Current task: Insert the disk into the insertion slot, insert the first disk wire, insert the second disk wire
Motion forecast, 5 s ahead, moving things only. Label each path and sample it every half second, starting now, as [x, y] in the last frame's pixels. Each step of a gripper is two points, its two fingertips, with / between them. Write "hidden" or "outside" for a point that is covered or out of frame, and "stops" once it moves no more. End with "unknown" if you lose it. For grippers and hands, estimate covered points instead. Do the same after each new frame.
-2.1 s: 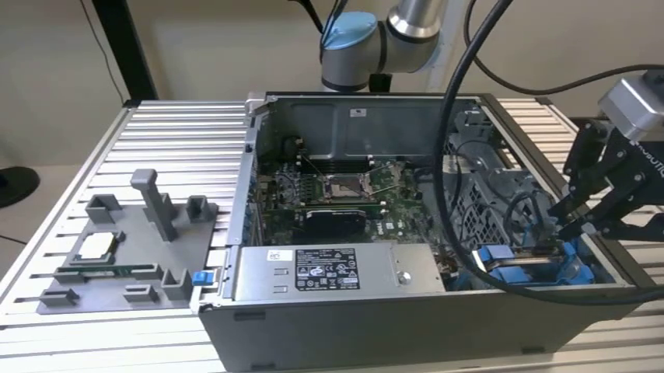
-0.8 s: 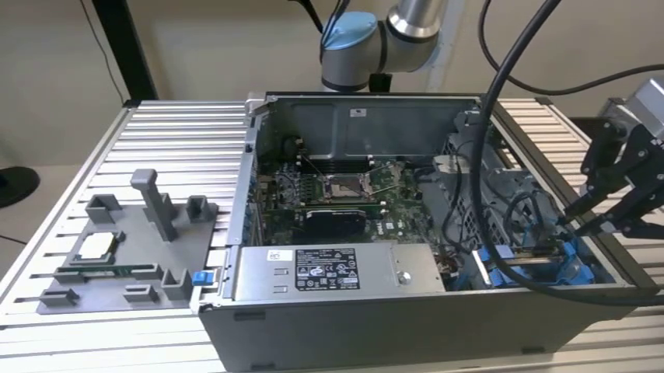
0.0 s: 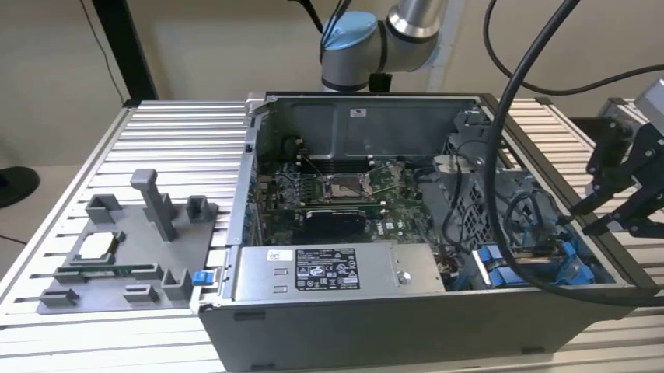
gripper: [575, 182]/[620, 250] [575, 182]/[620, 250] [572, 182]/[617, 250] [569, 175]/[608, 244] [567, 176]/[605, 244] [566, 177]/[603, 245] stops

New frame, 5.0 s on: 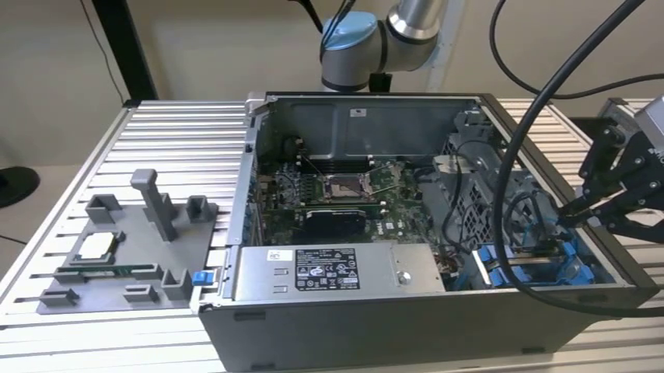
black disk cable with connector: [531, 201] [531, 201] [531, 200] [531, 200] [533, 196] [534, 192] [536, 188] [537, 184] [540, 178] stops
gripper: [564, 179]/[598, 247] [564, 179]/[598, 247] [570, 215]/[570, 215] [570, 215]/[570, 215] [570, 215]/[570, 215] [572, 212]/[572, 212] [577, 206]/[577, 206] [582, 197]/[582, 197] [587, 189]/[587, 189] [590, 184]/[590, 184] [588, 183]/[588, 183]

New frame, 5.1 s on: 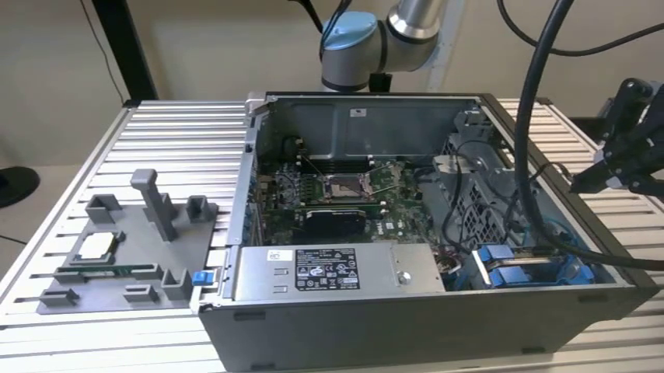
black disk cable with connector: [538, 173] [533, 173] [528, 172] [525, 172] [524, 172] [522, 172] [521, 173] [520, 175] [520, 179] [521, 183] [522, 187]
gripper: [586, 183]/[586, 183] [578, 184]/[578, 184] [572, 184]/[572, 184] [569, 185]/[569, 185] [567, 185]/[567, 185] [566, 185]/[566, 185] [564, 186]/[564, 186] [560, 190]/[560, 190] [560, 197]/[560, 197] [560, 204]/[560, 204] [562, 209]/[562, 209]

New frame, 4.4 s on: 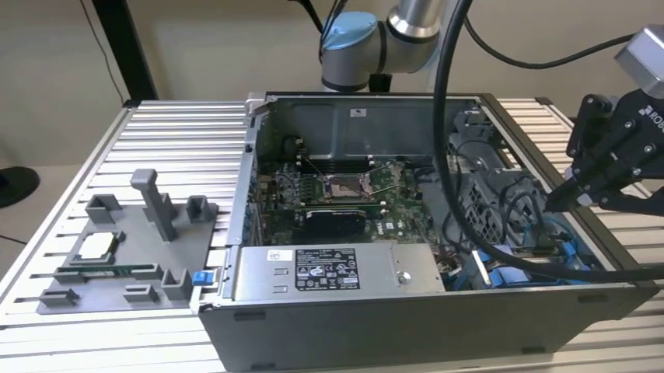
black disk cable with connector: [521, 182] [522, 186] [523, 189] [523, 189] [523, 190] [524, 192] [523, 194] stops
gripper: [560, 202]/[560, 202] [561, 208]/[561, 208] [563, 212]/[563, 212] [563, 212]/[563, 212] [563, 212]/[563, 212] [563, 214]/[563, 214] [561, 219]/[561, 219] [558, 222]/[558, 222] [554, 224]/[554, 224] stops

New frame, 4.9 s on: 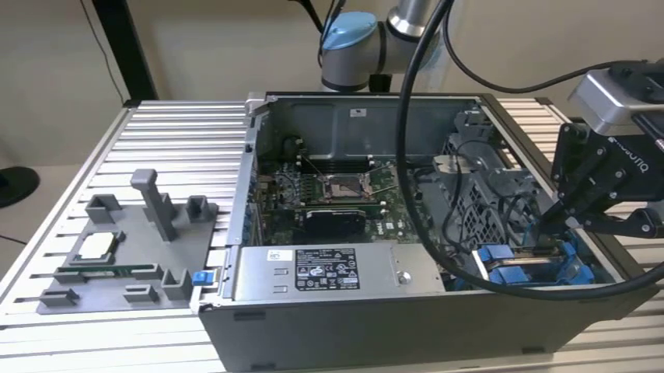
gripper: [553, 225]/[553, 225] [553, 225]/[553, 225] [551, 228]/[551, 228] [546, 231]/[546, 231] [544, 233]/[544, 233] stops

